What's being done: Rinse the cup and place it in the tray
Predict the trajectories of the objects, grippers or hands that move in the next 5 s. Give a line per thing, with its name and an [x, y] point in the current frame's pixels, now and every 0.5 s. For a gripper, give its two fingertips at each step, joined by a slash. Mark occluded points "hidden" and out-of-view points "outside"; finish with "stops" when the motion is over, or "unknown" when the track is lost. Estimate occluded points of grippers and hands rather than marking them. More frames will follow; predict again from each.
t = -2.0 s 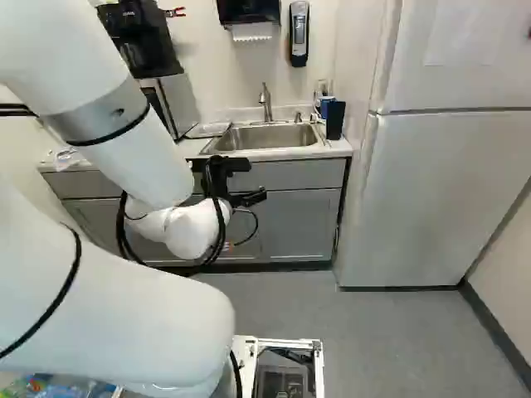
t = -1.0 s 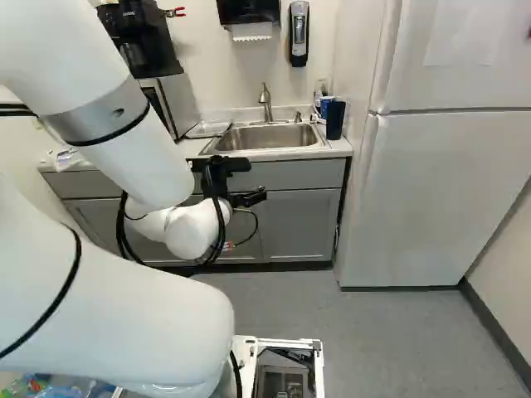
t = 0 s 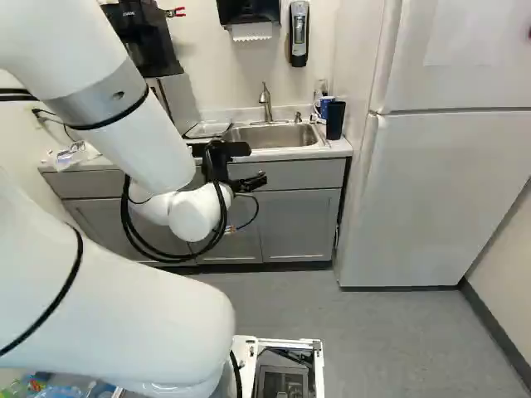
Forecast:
black robot gripper: [213, 176]/[263, 173] [213, 165]/[263, 163] [213, 152]/[263, 149] [213, 142]/[263, 139] [213, 135]/[263, 133] [213, 128]/[263, 126] [212, 120]/[263, 119] [212, 112]/[263, 110] [212, 104]/[262, 102] [212, 97]/[262, 95] [211, 89]/[262, 87]

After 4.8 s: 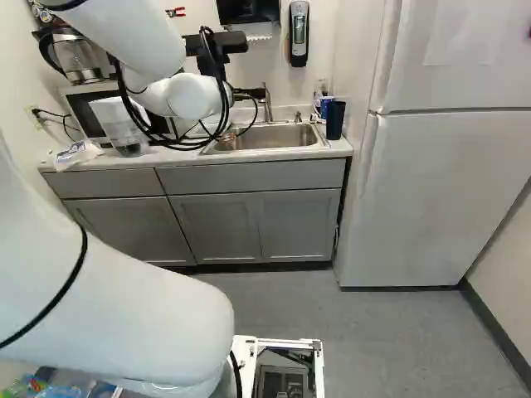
metal faucet handle: [265, 88] [265, 88] [265, 88] [265, 88] [265, 88] [264, 89] [262, 89] [260, 89] [254, 89] [238, 91] [230, 93]
black robot gripper: [212, 92]/[262, 90] [211, 84]/[262, 82] [211, 80]/[261, 77] stops

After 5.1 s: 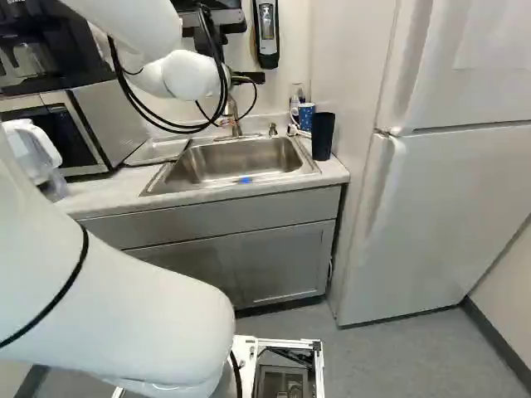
black robot gripper: [211, 80]/[261, 77] [211, 80]/[261, 77] [211, 80]/[261, 77] [212, 80]/[262, 77] [216, 80]/[264, 78] [219, 81]/[265, 81] [222, 84]/[266, 84] [225, 85]/[267, 87] stops

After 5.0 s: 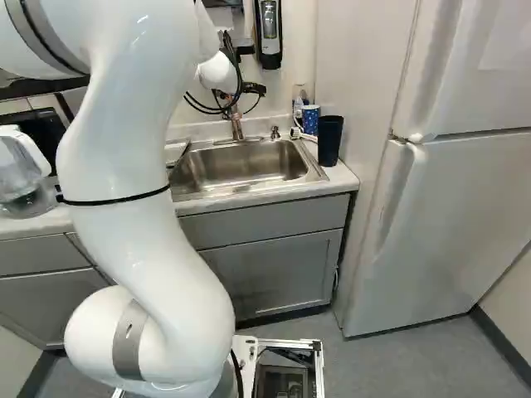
black robot gripper: [226, 88]/[264, 90] [226, 88]/[264, 90] [226, 87]/[264, 88] [225, 86]/[263, 87] [225, 86]/[263, 86] [223, 86]/[262, 86] [220, 86]/[260, 86] [217, 87]/[258, 86] [212, 90]/[254, 88] [206, 96]/[250, 92] [202, 104]/[248, 100]

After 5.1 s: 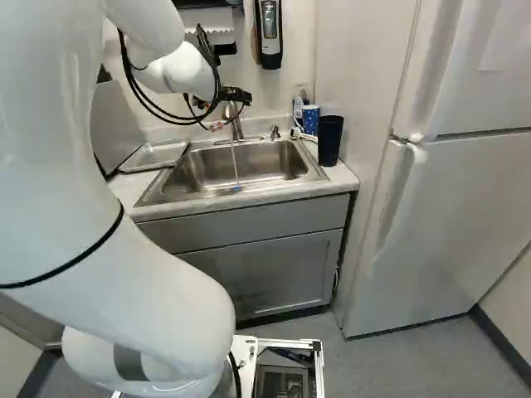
black robot gripper: [202, 105]/[248, 101] [201, 114]/[246, 110] [202, 125]/[247, 120] [203, 135]/[247, 131] [204, 146]/[247, 141] [205, 152]/[246, 147] [205, 153]/[246, 149] [204, 154]/[246, 149] [206, 153]/[248, 150] [208, 148]/[253, 148] [212, 143]/[258, 145]

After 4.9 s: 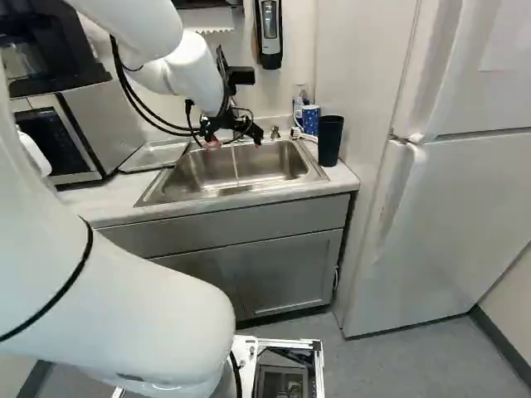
black robot gripper: [211, 144]/[257, 146] [218, 136]/[261, 142] [223, 129]/[265, 136] [226, 124]/[267, 132] [228, 118]/[271, 128] [233, 109]/[275, 118] [246, 100]/[287, 108] [256, 94]/[296, 102] [263, 93]/[303, 102] [271, 94]/[309, 104] [276, 96]/[314, 109]

